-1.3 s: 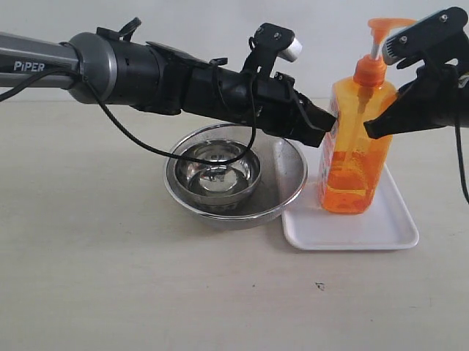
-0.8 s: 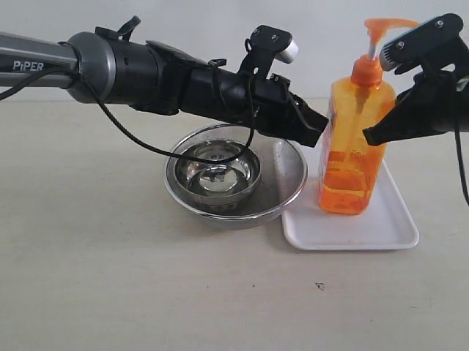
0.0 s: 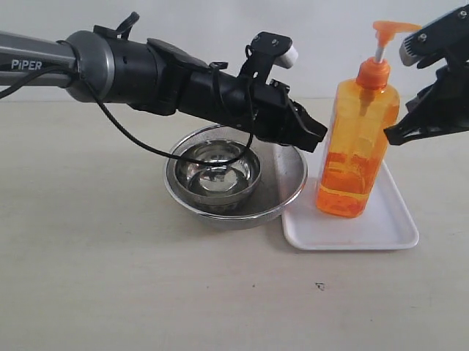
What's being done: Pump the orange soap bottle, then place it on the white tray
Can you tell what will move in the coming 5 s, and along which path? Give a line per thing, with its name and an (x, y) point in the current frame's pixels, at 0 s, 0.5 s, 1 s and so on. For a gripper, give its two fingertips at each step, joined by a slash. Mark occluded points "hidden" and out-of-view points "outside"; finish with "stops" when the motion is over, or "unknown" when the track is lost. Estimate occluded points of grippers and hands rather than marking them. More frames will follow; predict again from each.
robot's left gripper: (323, 133)/(325, 134) (327, 134)/(330, 136) (331, 135)/(333, 136) (334, 137)/(336, 138) (336, 138)/(338, 139) (339, 140)/(340, 141) (338, 140)/(340, 141) (291, 115)/(293, 116) (219, 87)/(222, 88) (214, 90)/(217, 92) (214, 90)/(217, 92)
robot's right gripper: (409, 108)/(409, 108) (406, 94)/(406, 94) (401, 101)/(401, 101) (401, 100)/(401, 100) (401, 99)/(401, 99) (401, 98)/(401, 98) (406, 96)/(406, 96) (453, 97)/(453, 97) outside outside outside

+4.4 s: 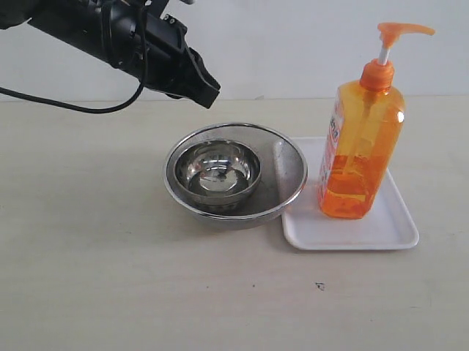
robot's left gripper: (214, 90)/(217, 92) (214, 90)/(217, 92) (214, 88)/(216, 90) (214, 86)/(216, 87) (214, 86)/(216, 87) (214, 86)/(216, 87) outside outside outside outside outside

